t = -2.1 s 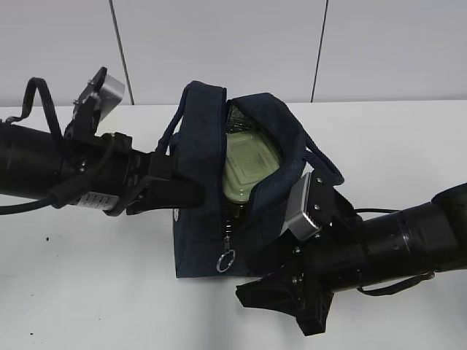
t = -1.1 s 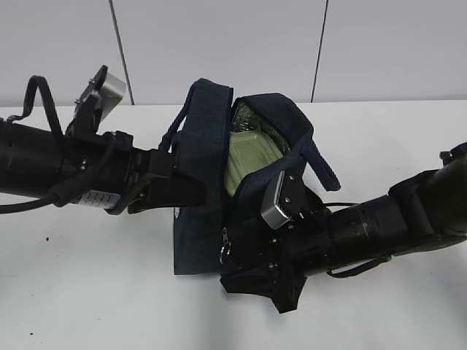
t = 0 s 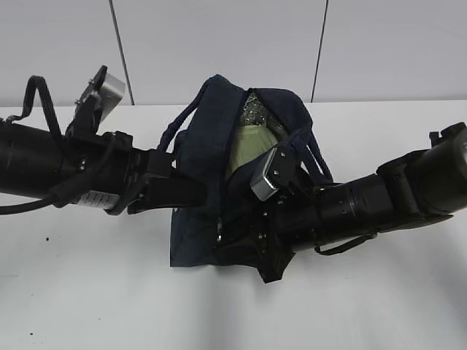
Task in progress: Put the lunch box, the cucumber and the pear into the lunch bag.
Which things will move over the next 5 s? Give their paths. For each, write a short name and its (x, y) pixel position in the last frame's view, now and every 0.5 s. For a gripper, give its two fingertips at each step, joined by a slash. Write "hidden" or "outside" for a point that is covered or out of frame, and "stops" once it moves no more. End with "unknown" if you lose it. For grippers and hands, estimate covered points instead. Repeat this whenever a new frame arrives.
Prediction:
robot's right gripper: (219, 253)/(225, 237) (217, 253)/(225, 237) (217, 247)/(228, 233) (215, 243)/(224, 233) (213, 246)/(226, 230) (212, 247)/(225, 231) (215, 242)/(222, 233) (217, 247)/(222, 240) (218, 245)/(218, 245) stops

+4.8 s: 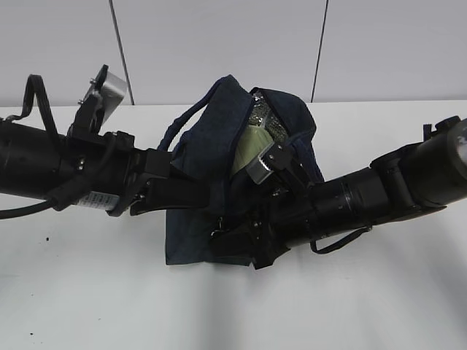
navy lunch bag: (236, 172) (231, 173) (225, 174) (221, 177) (219, 179) (218, 180) (216, 183) (214, 186) (211, 188) (209, 192) (210, 196)
pale green lunch box: (247, 159) (243, 159) (239, 160) (236, 162) (234, 164) (232, 165) hidden hidden hidden hidden hidden
robot's left gripper: (207, 197)/(209, 197) (207, 197)/(208, 196) (197, 207)/(213, 202) (193, 211)/(210, 209) (175, 218)/(194, 218) (186, 239)/(208, 242) (191, 234)/(195, 235) (184, 239)/(187, 239) (179, 247)/(181, 248) (178, 256)/(179, 257) (175, 268)/(176, 269)
robot's right gripper: (213, 246)/(217, 240) (216, 247)/(216, 247) (223, 242)/(223, 242) (223, 232)/(223, 232) (220, 212)/(220, 211) (217, 203)/(217, 203) (216, 195)/(216, 194) (209, 152)/(209, 152) (216, 116)/(216, 116) (208, 99)/(208, 99) (233, 65)/(233, 65)

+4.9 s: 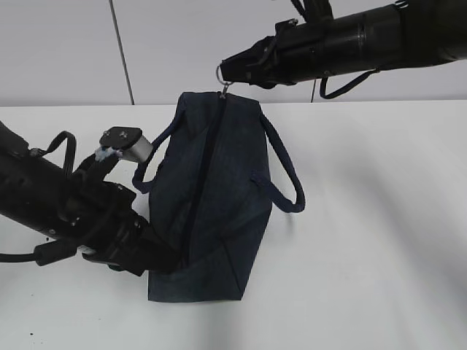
navy lunch bag: (209, 195) (211, 197) (213, 198) (215, 198) (215, 198) (214, 198) (213, 198) (215, 200) (217, 202) (216, 201) (209, 189)
robot's left gripper: (175, 265)/(176, 266) (175, 269)/(176, 270) (179, 269)/(200, 273) (164, 193)/(183, 182) (150, 90)/(171, 74) (176, 109)/(196, 97) (187, 123)/(191, 121) (197, 125)/(198, 124) (192, 124)/(192, 123) (194, 112)/(195, 112) (195, 96)/(195, 96)
robot's right gripper: (229, 70)/(229, 70) (234, 68)/(234, 68) (231, 68)/(231, 68) (230, 68)/(230, 68) (230, 68)/(230, 68) (230, 68)/(230, 68) (229, 68)/(230, 68) (229, 73)/(229, 73) (236, 76)/(236, 76) (240, 81)/(240, 81) (241, 87)/(241, 87)

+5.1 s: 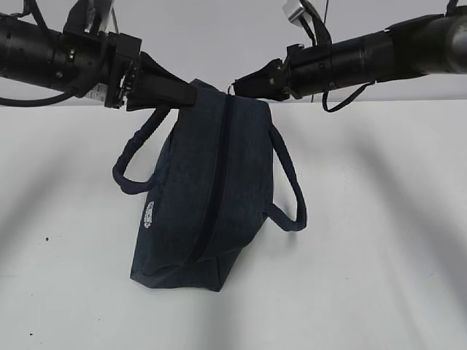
navy lunch bag: (208, 187) (209, 189) (210, 190) (209, 191) (209, 191) (204, 194) (198, 194) stops
robot's left gripper: (194, 97)/(195, 96) (202, 102)/(202, 102) (202, 101)/(203, 100) (201, 98)/(202, 98) (201, 100)/(202, 99) (189, 95)/(203, 82) (156, 100)/(172, 94) (95, 58)/(113, 52) (15, 53)/(37, 52) outside outside
robot's right gripper: (240, 90)/(240, 90) (237, 88)/(237, 88) (239, 103)/(239, 103) (240, 114)/(240, 114) (239, 110)/(244, 110) (244, 94)/(257, 95) (274, 62)/(291, 60) (296, 33)/(315, 35) (345, 23)/(371, 22) outside outside

